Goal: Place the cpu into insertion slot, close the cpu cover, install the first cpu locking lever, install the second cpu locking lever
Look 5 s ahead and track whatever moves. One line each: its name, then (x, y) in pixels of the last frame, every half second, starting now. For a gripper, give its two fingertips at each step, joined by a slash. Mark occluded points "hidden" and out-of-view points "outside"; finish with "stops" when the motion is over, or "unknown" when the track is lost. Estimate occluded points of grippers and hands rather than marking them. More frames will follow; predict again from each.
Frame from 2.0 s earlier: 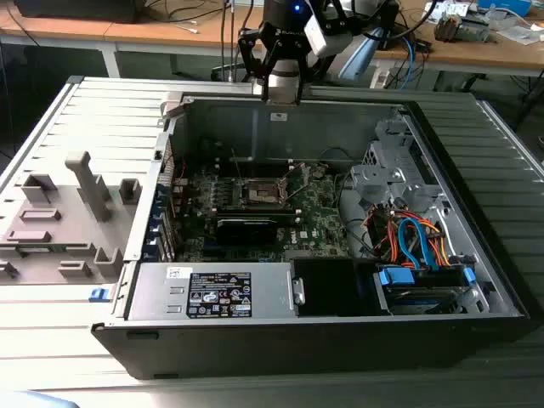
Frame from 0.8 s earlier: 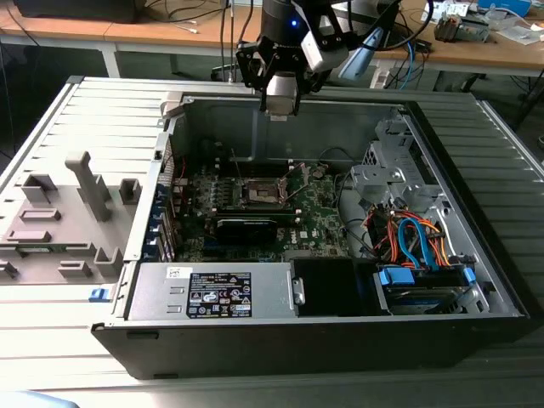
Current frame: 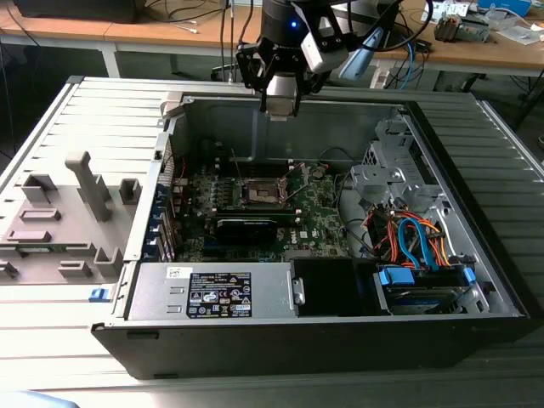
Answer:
silver CPU chip: (280, 106) (280, 108) (279, 111) (279, 114) (279, 116) (279, 117) stops
gripper: (292, 112)/(265, 111) (292, 113)/(265, 111) (291, 118)/(264, 117) (291, 119)/(264, 117) (291, 122)/(264, 120) stops

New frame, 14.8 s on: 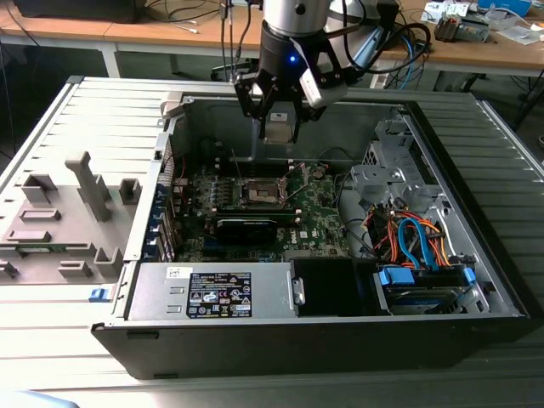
silver CPU chip: (278, 133) (278, 135) (278, 137) (278, 138) (278, 139) (278, 140) (278, 142) (278, 143) stops
gripper: (292, 138)/(264, 137) (292, 140)/(264, 138) (292, 142)/(264, 140) (292, 143)/(264, 141) (292, 144)/(264, 143) (292, 145)/(264, 144) (292, 147)/(264, 145) (292, 148)/(264, 147) stops

